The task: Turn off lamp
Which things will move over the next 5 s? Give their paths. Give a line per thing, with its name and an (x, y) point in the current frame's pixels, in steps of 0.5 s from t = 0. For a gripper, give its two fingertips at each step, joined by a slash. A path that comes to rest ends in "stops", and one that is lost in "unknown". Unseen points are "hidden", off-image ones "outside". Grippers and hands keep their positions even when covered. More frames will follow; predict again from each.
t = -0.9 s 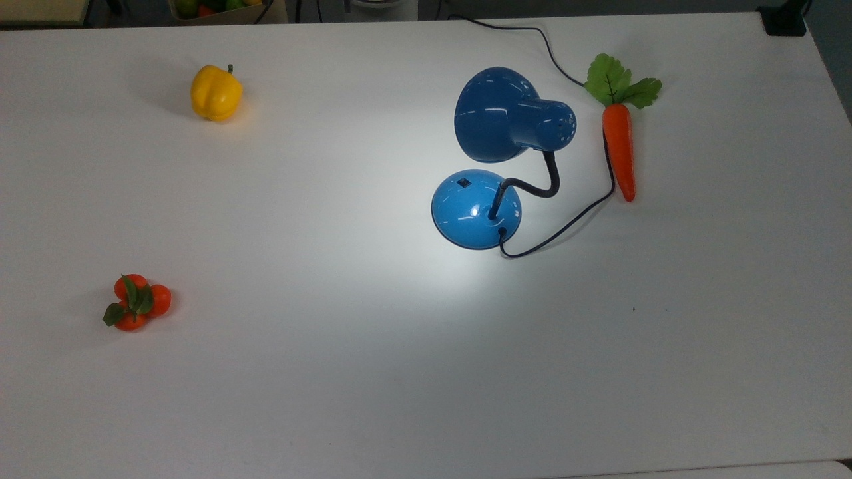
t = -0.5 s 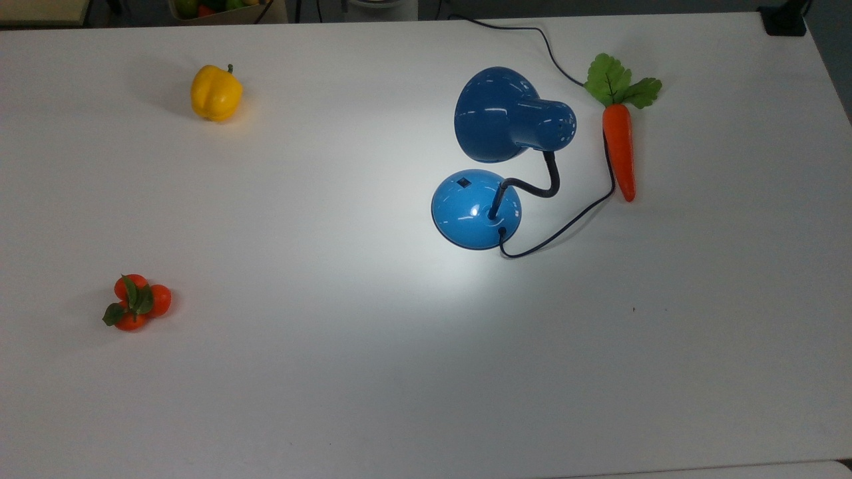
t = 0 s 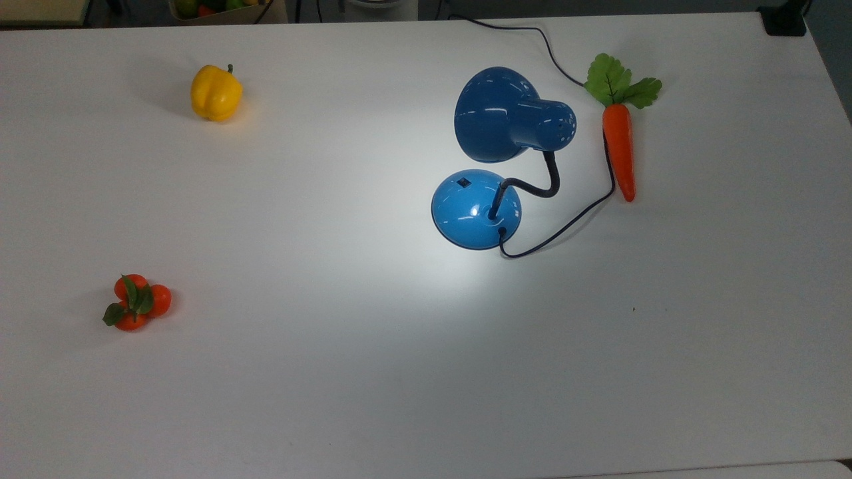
black robot gripper: outside outside outside (312, 37)/(317, 37) (354, 71)/(359, 71) (402, 108)/(407, 108) (422, 132)/(428, 130) (436, 156)/(442, 154) (452, 178)/(458, 177) (456, 183)/(460, 182) (458, 184)/(463, 182)

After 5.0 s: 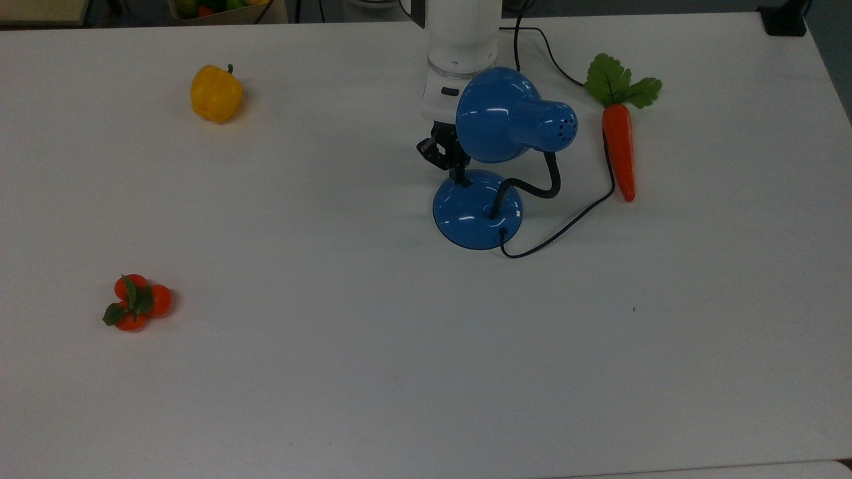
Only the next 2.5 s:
black robot gripper: (458, 184)/(463, 182) (454, 179)/(459, 177) (432, 159)/(437, 158) (384, 119)/(389, 119) (335, 62)/(340, 62) (319, 31)/(325, 31)

